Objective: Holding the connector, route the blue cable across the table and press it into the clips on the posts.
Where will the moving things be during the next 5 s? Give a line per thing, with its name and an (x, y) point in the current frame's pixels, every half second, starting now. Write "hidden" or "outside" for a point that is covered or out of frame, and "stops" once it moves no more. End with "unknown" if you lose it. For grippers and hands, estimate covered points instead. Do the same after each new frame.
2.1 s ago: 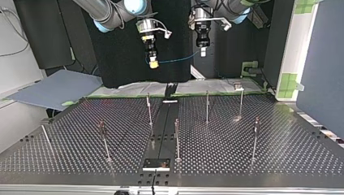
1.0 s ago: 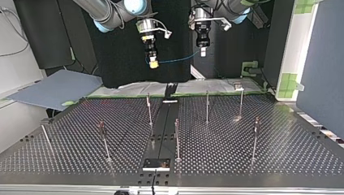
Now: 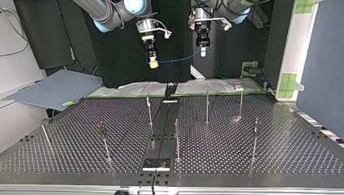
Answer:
blue cable with connector: (197, 54) (197, 54) (197, 54) (197, 54) (197, 54) (197, 54) (197, 54) (197, 53) (199, 52) (201, 54) (206, 62)
robot's left gripper: (203, 55) (203, 55) (203, 55) (203, 55) (203, 55) (203, 55) (203, 55) (204, 55) (204, 54) (207, 57) (215, 67)
robot's right gripper: (155, 64) (155, 64) (155, 64) (155, 64) (155, 64) (155, 64) (155, 64) (155, 62) (154, 58) (153, 63) (158, 75)

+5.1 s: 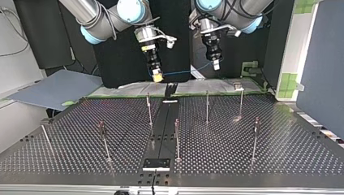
blue cable with connector: (207, 64) (213, 71) (220, 78) (227, 86) (233, 95) (238, 104) (241, 111) (243, 116) (244, 120) (244, 124) (243, 129)
robot's left gripper: (217, 69) (229, 74) (241, 80) (251, 88) (265, 101) (272, 113) (277, 121) (286, 128) (284, 134) (280, 141) (282, 143)
robot's right gripper: (159, 77) (165, 86) (177, 88) (188, 92) (193, 98) (198, 104) (203, 114) (206, 123) (208, 134) (204, 135) (199, 139)

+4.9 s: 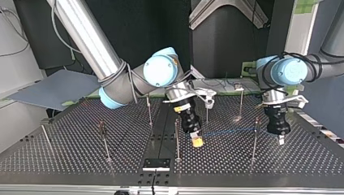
blue cable with connector: (243, 128) (243, 128) (243, 127) (243, 125) (242, 124) (241, 125) (240, 126) (240, 126) (240, 125) (240, 123) (238, 114)
robot's left gripper: (282, 144) (280, 138) (276, 126) (268, 113) (264, 108) (247, 108) (242, 120) (237, 128) (236, 132) (235, 131) (235, 118)
robot's right gripper: (199, 139) (202, 135) (201, 131) (200, 127) (199, 127) (196, 128) (193, 130) (193, 129) (193, 129) (192, 127) (191, 118)

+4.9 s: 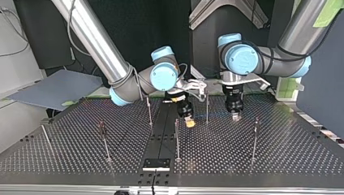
blue cable with connector: (239, 115) (237, 107) (236, 100) (235, 98) (233, 97) (233, 97) (233, 99) (233, 99) (233, 99) (232, 101) (230, 105)
robot's left gripper: (235, 119) (233, 108) (229, 94) (221, 88) (218, 92) (217, 92) (219, 97) (219, 95) (219, 95) (220, 101) (222, 110)
robot's right gripper: (191, 120) (188, 110) (186, 97) (183, 92) (181, 93) (181, 94) (181, 96) (181, 97) (181, 97) (179, 99) (175, 105)

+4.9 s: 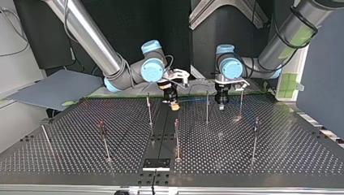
blue cable with connector: (231, 105) (229, 107) (228, 105) (228, 101) (227, 99) (226, 98) (225, 97) (225, 96) (225, 96) (224, 97) (222, 100)
robot's left gripper: (221, 109) (225, 114) (224, 107) (219, 96) (216, 94) (203, 92) (190, 98) (189, 104) (192, 104) (193, 105) (194, 110)
robot's right gripper: (176, 104) (173, 106) (171, 106) (171, 103) (171, 103) (168, 103) (165, 104) (165, 104) (165, 104) (165, 105) (161, 112)

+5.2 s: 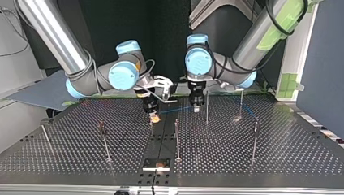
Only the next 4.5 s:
blue cable with connector: (221, 101) (218, 108) (216, 115) (216, 119) (215, 122) (213, 125) (211, 127) stops
robot's left gripper: (196, 111) (200, 118) (200, 126) (196, 126) (196, 136) (195, 143) (196, 145) (196, 133) (192, 119) (185, 113)
robot's right gripper: (157, 115) (148, 120) (139, 127) (142, 125) (141, 125) (132, 133) (126, 135) stops

